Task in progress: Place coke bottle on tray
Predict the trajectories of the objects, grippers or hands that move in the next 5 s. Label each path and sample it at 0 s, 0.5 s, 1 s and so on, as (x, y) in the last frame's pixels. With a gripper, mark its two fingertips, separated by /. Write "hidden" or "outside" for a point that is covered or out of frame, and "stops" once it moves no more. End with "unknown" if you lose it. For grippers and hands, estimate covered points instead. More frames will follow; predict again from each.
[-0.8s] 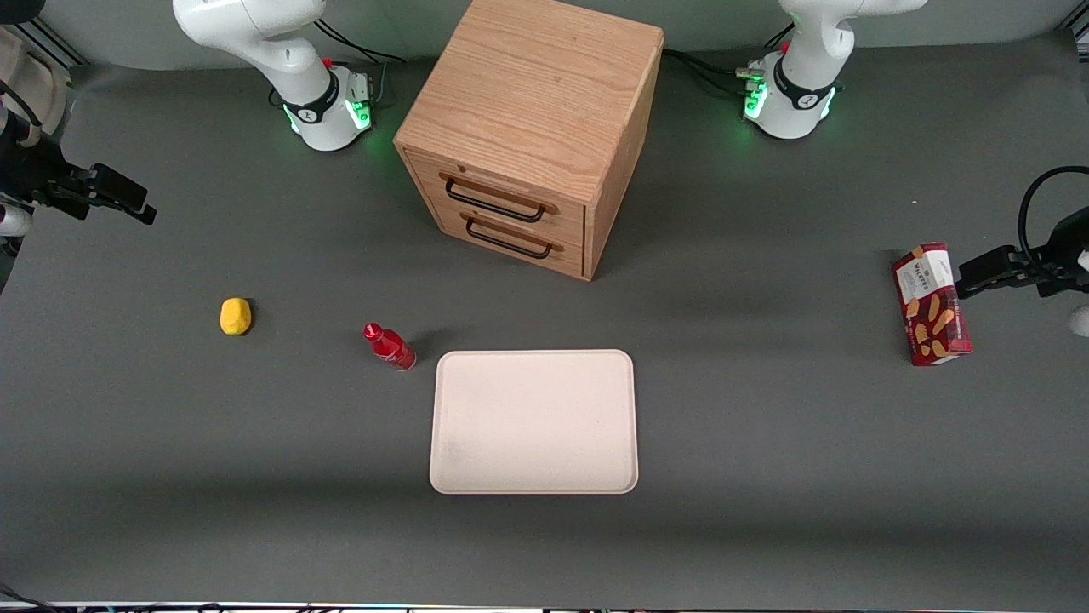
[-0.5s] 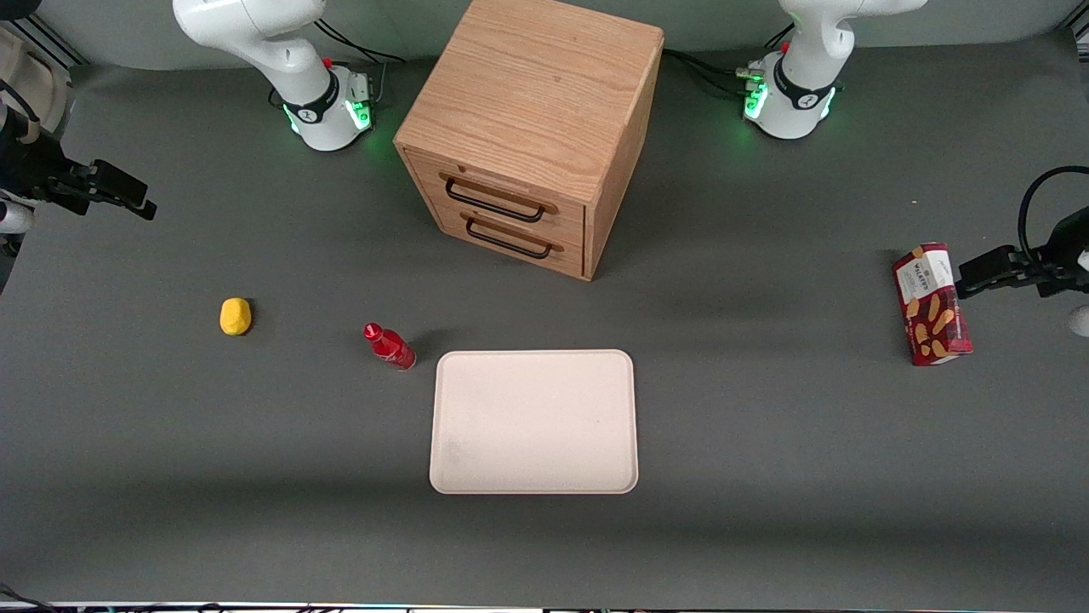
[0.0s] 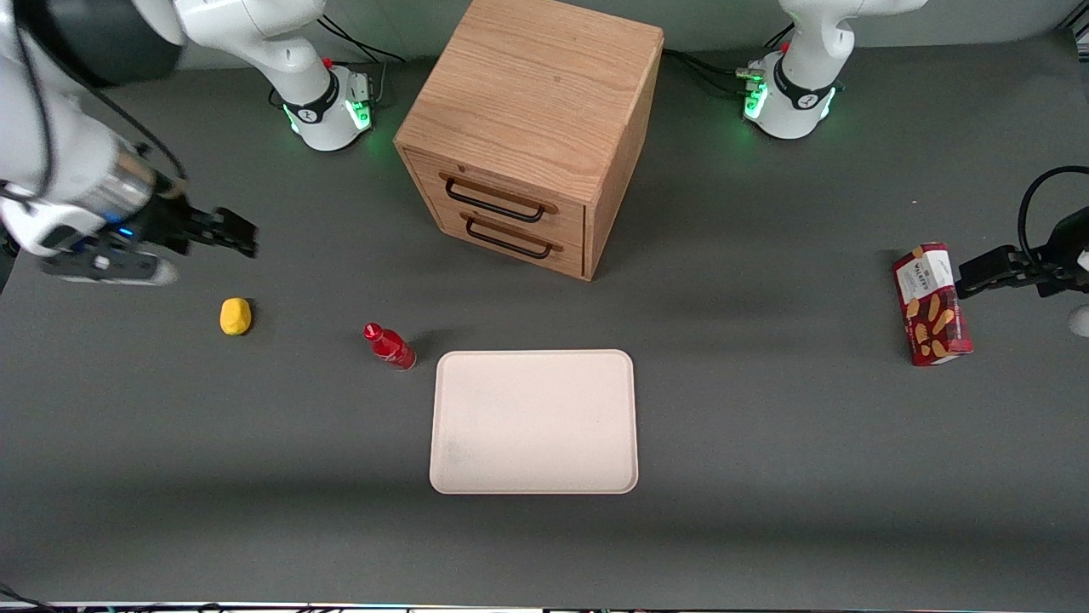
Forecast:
red coke bottle: (390, 347) (390, 347) (390, 347) (390, 347) (390, 347) (390, 347) (390, 348) (391, 350) (381, 349) (353, 342) (347, 362)
gripper: (190, 249)/(252, 252) (306, 325)/(362, 324) (347, 343)/(398, 342) (352, 336)/(400, 336) (354, 332)/(397, 331) (357, 340)/(398, 338) (364, 339)/(395, 338) (371, 341)/(388, 340) (360, 339)/(378, 338) (321, 327)/(342, 325) (317, 347)/(340, 343)

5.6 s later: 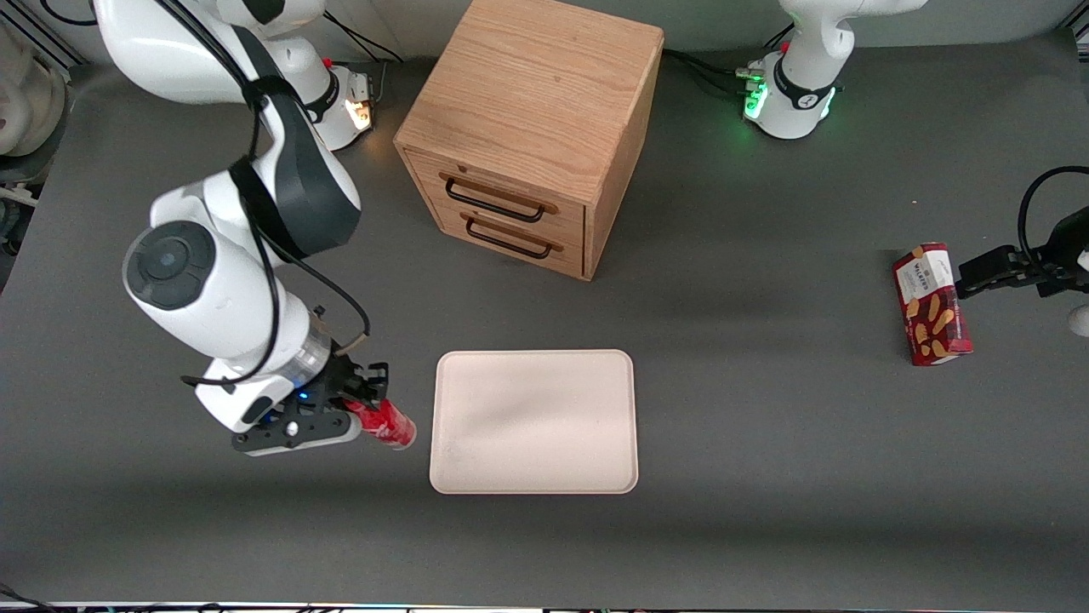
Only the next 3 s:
red coke bottle: (385, 422) (442, 458) (454, 458) stops
gripper: (356, 412)/(379, 408) (415, 448)/(435, 444) (428, 449)/(447, 445) (430, 448)/(448, 444) (417, 460)/(467, 450) (405, 456)/(458, 444) (300, 397)/(356, 391)

